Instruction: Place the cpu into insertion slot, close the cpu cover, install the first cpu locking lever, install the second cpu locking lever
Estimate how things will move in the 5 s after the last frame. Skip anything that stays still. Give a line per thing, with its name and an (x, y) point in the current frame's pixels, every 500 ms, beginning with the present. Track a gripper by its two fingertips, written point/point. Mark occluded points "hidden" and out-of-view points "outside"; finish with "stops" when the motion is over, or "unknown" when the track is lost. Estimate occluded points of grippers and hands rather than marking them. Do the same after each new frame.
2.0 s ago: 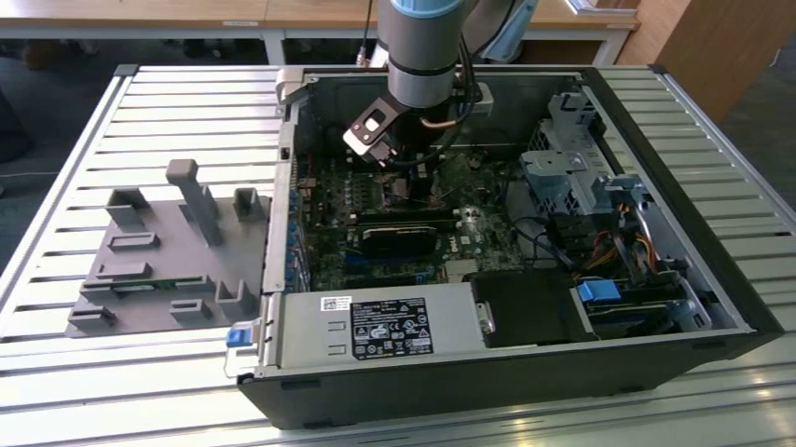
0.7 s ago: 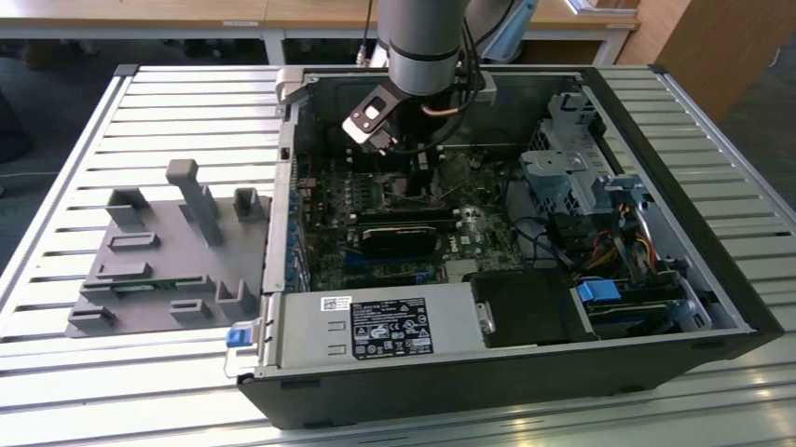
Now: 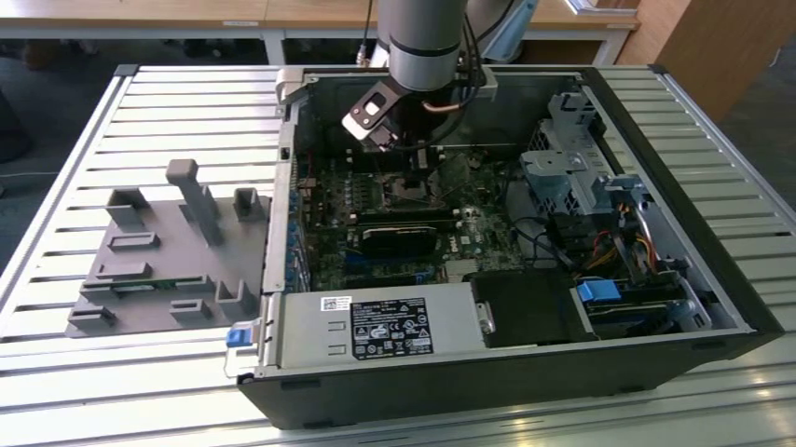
gripper: (411, 197)/(409, 187) (410, 192)/(410, 190) (410, 190)/(410, 190) (410, 189)/(410, 189) (410, 188)/(410, 188) (410, 187)/(410, 187) (411, 185)/(410, 185) (411, 183)/(411, 183) (411, 181)/(411, 181) (411, 177)/(411, 177) (411, 172)/(411, 172)

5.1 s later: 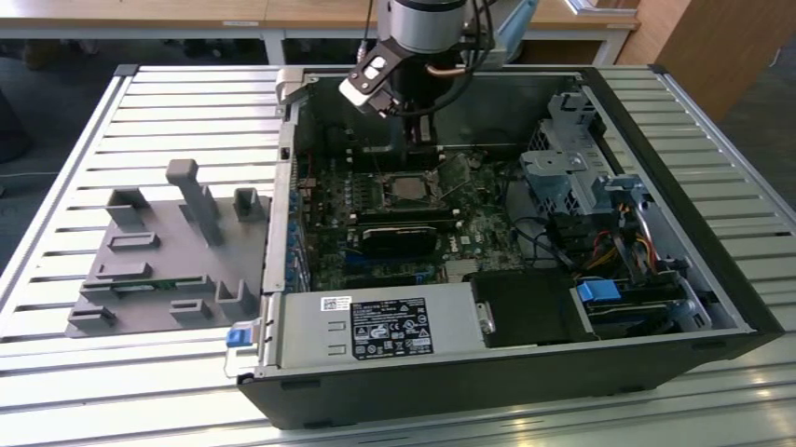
gripper: (411, 172)/(411, 171) (411, 169)/(411, 169) (411, 167)/(411, 167) (411, 167)/(411, 167) (419, 166)/(419, 166) (427, 164)/(427, 164) (436, 164)/(435, 164) (443, 164)/(442, 163) (446, 164)/(446, 164) (449, 164)/(449, 164) (452, 166)/(452, 165)

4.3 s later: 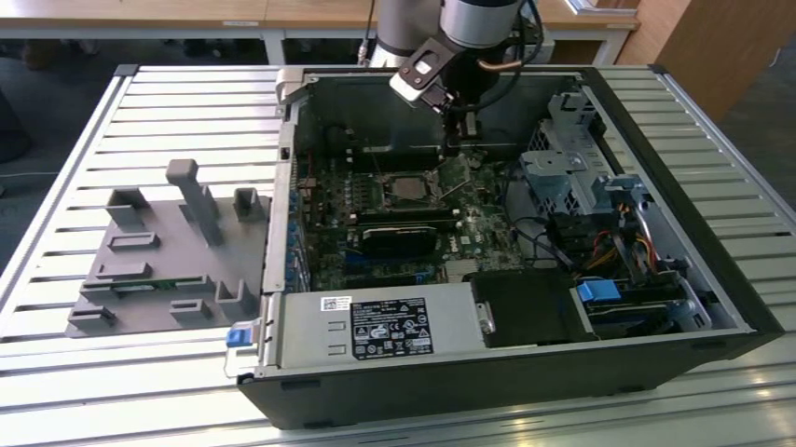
gripper: (448, 164)/(448, 164) (451, 165)/(451, 165) (454, 166)/(454, 166) (458, 167)/(458, 167) (461, 167)/(461, 167) (463, 168)/(463, 168) (466, 169)/(466, 168) (469, 169)/(469, 169) (471, 169)/(470, 169) stops

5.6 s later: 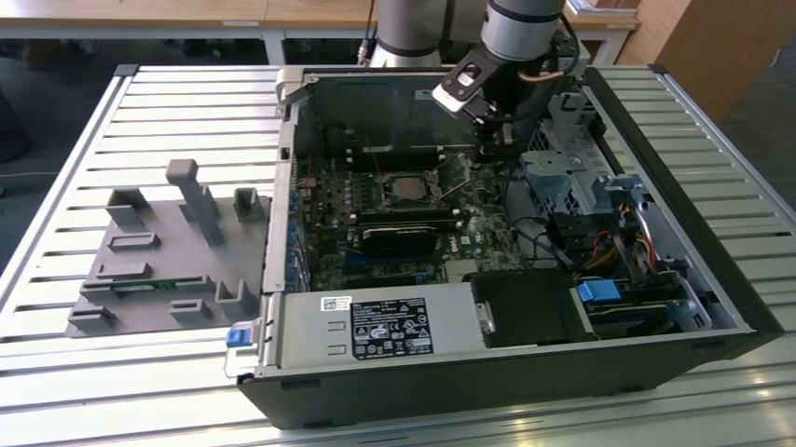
gripper: (478, 170)/(478, 170) (479, 171)/(479, 171) (479, 173)/(479, 172) (479, 175)/(479, 174) (478, 175)/(478, 175) (474, 176)/(474, 176) (470, 176)/(470, 176) (467, 176)/(467, 176) (462, 177)/(462, 176) stops

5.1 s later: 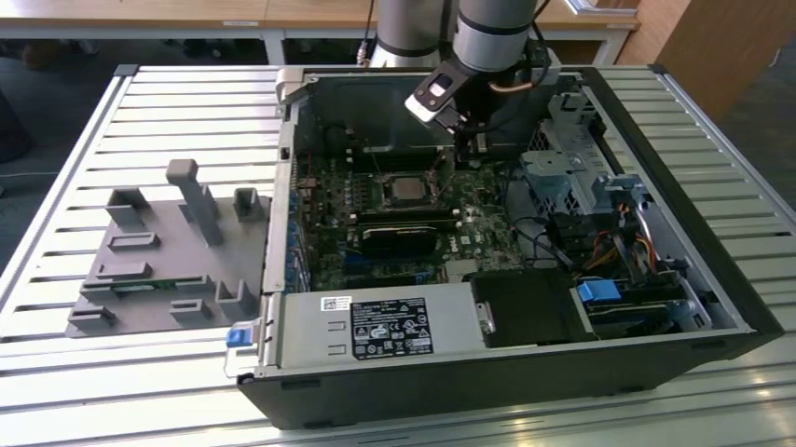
metal cpu socket cover: (443, 169) (438, 168) (427, 173) (412, 181) (409, 187) stops
gripper: (458, 177)/(458, 177) (453, 177)/(453, 177) (446, 178)/(446, 178) (440, 178)/(440, 178) (436, 179)/(436, 179) (431, 180)/(431, 180) (424, 181)/(424, 181) (422, 181)/(422, 181) (420, 181)/(420, 181) stops

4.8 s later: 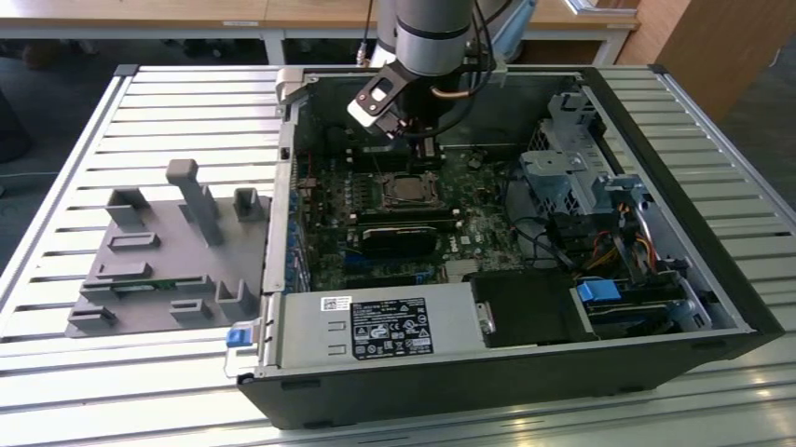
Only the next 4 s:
gripper: (415, 182)/(415, 181) (413, 182)/(413, 181) (413, 182)/(412, 181) (412, 182)/(412, 181) (412, 181)/(412, 181) (412, 179)/(412, 179) (412, 177)/(412, 177) (413, 172)/(413, 171) (414, 165)/(414, 164)

